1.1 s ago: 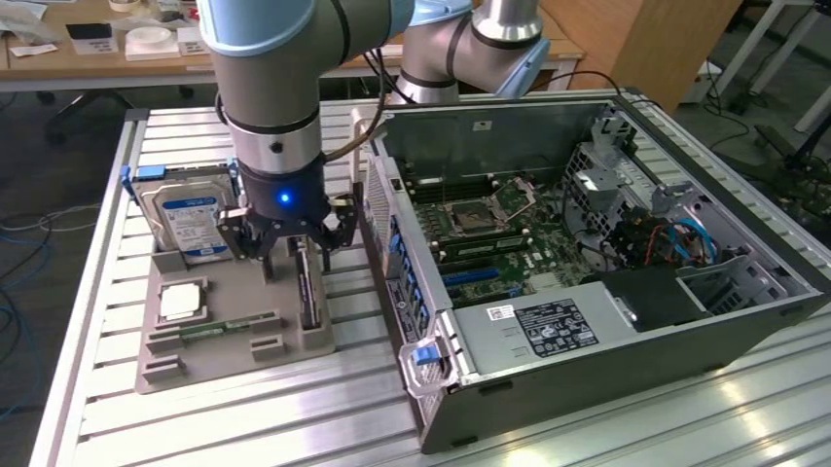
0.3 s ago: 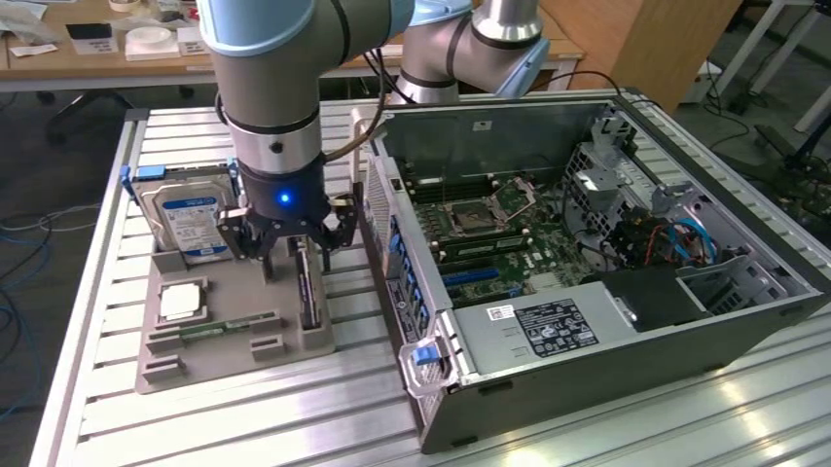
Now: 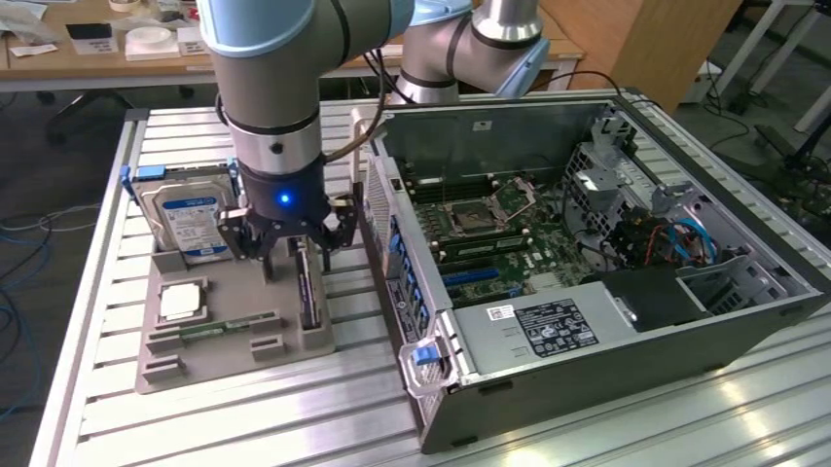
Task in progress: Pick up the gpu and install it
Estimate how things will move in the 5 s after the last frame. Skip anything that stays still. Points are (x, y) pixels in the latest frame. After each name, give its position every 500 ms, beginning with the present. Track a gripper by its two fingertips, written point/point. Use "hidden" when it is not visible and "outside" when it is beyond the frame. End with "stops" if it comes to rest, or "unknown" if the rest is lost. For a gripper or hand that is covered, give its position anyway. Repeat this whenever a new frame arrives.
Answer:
black two-finger gripper: (269, 279)/(326, 271) (270, 283)/(327, 275) (271, 287)/(328, 280) (273, 291)/(328, 283) (278, 291)/(326, 284) (283, 291)/(324, 285) (287, 291)/(321, 286) (290, 291)/(319, 287) stops

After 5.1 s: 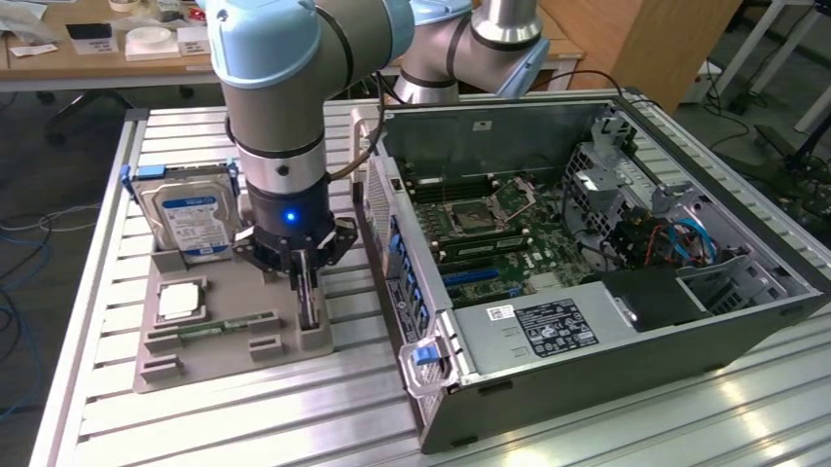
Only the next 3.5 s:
slim black graphics card: (305, 287) (305, 287) (305, 287) (304, 283) (303, 278) (300, 269) (298, 258) (296, 246)
black two-finger gripper: (295, 291)/(314, 287) (295, 290)/(314, 287) (295, 290)/(314, 286) (294, 285)/(314, 281) (293, 279)/(313, 275) (291, 269)/(312, 265) (289, 258)/(311, 254) (287, 248)/(309, 244)

